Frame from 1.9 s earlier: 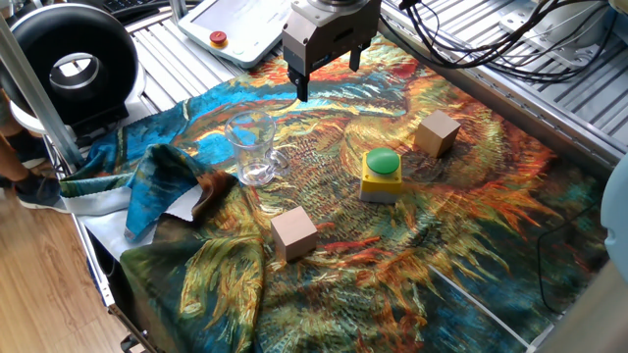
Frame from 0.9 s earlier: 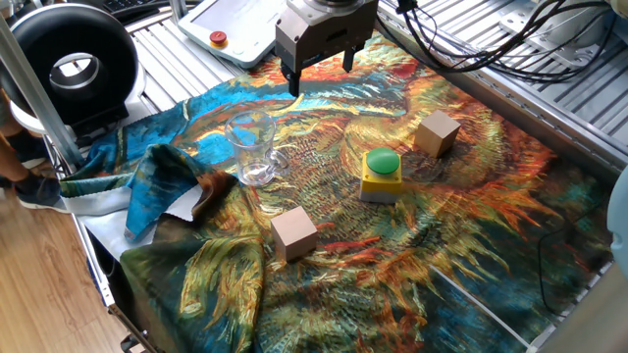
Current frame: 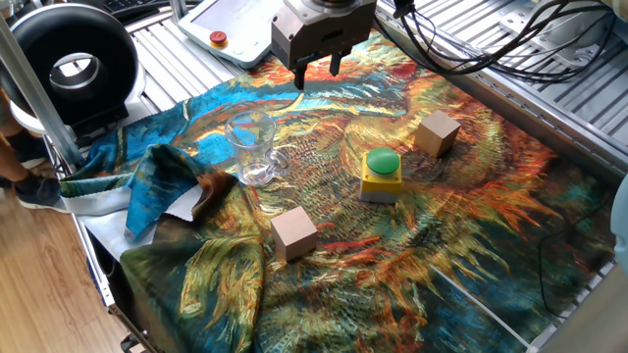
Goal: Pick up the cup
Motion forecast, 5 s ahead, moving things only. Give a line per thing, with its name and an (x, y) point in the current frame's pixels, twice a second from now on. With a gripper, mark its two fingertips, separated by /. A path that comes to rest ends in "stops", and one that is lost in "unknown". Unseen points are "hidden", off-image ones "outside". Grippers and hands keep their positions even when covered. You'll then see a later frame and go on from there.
gripper: (315, 79)/(318, 78) (314, 79)/(318, 78) (315, 79)/(318, 78) (315, 79)/(318, 78) (315, 79)/(319, 78) (318, 79)/(321, 78) (320, 80)/(323, 79) (319, 85)/(322, 83) (321, 89)/(324, 87) (324, 92)/(327, 90) (324, 96)/(327, 94)

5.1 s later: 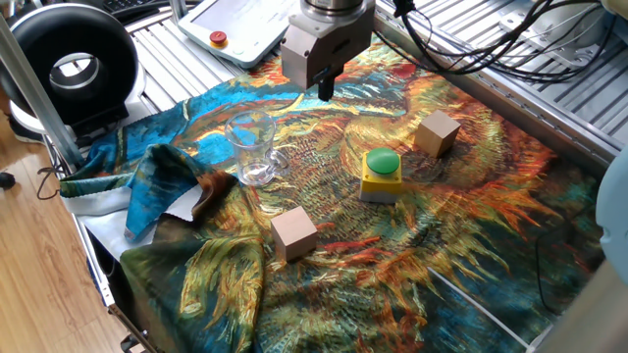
gripper: (324, 98)/(327, 96) (320, 99)/(323, 97) (329, 95)/(332, 92) (329, 86)/(332, 84) (317, 81)/(320, 79) (300, 82)/(303, 80) (270, 89)/(272, 87) (254, 104)/(256, 102) (249, 115)/(252, 112) (248, 119)/(250, 117) (247, 121)/(249, 119)

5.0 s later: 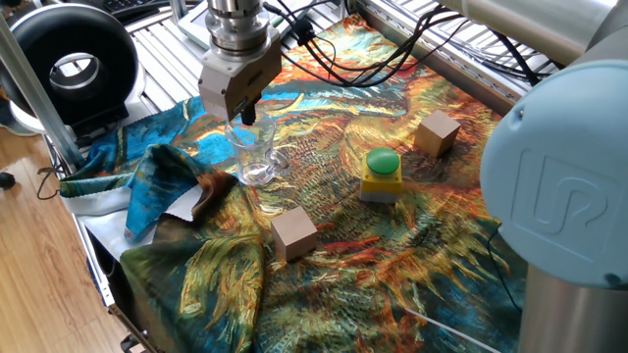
gripper: (247, 121)/(250, 119) (246, 121)/(249, 119) (247, 120)/(250, 117) (247, 119)/(249, 117) (244, 122)/(251, 115) (244, 123)/(251, 115) (240, 127)/(254, 112) (241, 127)/(255, 112) (238, 132)/(258, 109) (238, 132)/(258, 109) (236, 136)/(262, 106)

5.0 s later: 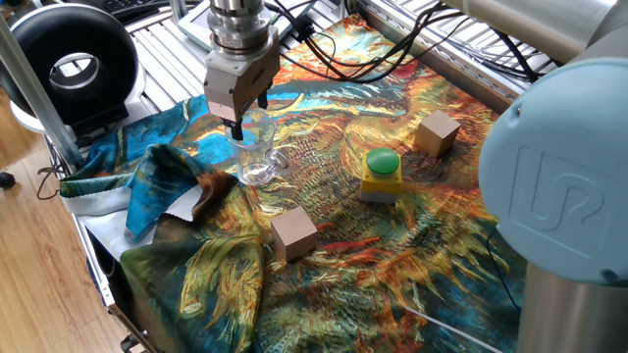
gripper: (236, 136)/(262, 106) (236, 137)/(262, 106) (235, 138)/(260, 108) (232, 141)/(262, 102) (233, 141)/(263, 102) (232, 147)/(263, 108) stops

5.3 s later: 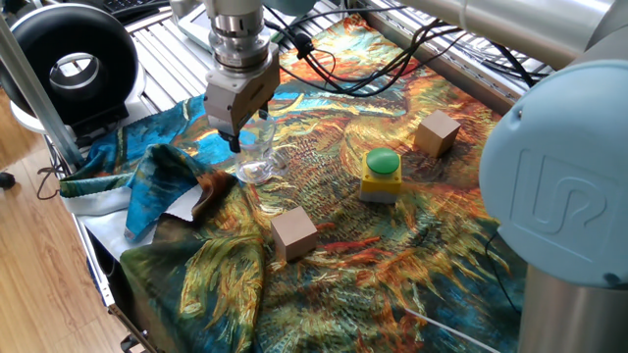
clear plastic cup: (253, 148) (254, 144) (260, 133) (268, 121) (280, 111) (292, 104) (301, 101) (308, 101) stops
gripper: (235, 147)/(262, 117) (237, 144)/(263, 113) (242, 131)/(268, 102) (253, 115)/(279, 88) (268, 106)/(294, 80) (279, 100)/(305, 73) (291, 94)/(311, 73) (298, 94)/(318, 73) stops

